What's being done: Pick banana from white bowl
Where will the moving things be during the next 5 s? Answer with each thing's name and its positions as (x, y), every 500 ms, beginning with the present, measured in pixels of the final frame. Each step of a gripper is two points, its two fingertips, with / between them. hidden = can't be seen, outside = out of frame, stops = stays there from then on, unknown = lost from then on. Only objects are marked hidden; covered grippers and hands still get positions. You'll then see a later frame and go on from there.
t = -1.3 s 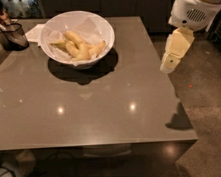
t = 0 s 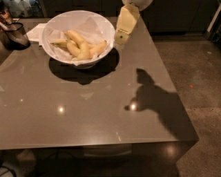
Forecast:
robot gripper: (119, 47)/(129, 15) (105, 44)/(118, 16) (88, 41)/(103, 18) (84, 40)/(99, 19) (80, 40)/(97, 19) (75, 40)/(95, 19) (72, 40)/(93, 21) (71, 41)/(92, 25) (70, 42)/(90, 29) (69, 43)/(89, 32) (69, 44)/(89, 34)

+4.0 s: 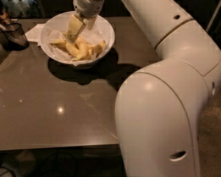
robot gripper: (70, 42)/(90, 29) (69, 43)/(89, 32) (69, 44)/(89, 34) (68, 45)/(88, 37) (67, 47)/(87, 39) (67, 48)/(87, 41) (69, 49)/(89, 43) (69, 51)/(89, 45) (71, 51)/(87, 46) (74, 51)/(85, 47) (75, 50)/(84, 47)

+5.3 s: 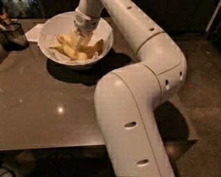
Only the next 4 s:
yellow banana: (75, 46) (73, 43) (71, 40) (69, 37) (67, 33) (64, 29) (61, 25) (58, 24) (53, 22)
robot gripper: (75, 50)/(84, 47) (73, 45)/(81, 42) (71, 40)/(78, 37) (69, 36)/(77, 33) (68, 32)/(75, 29) (66, 28)/(73, 25) (62, 24)/(69, 21) (60, 24)/(67, 21) (56, 21)/(63, 18)

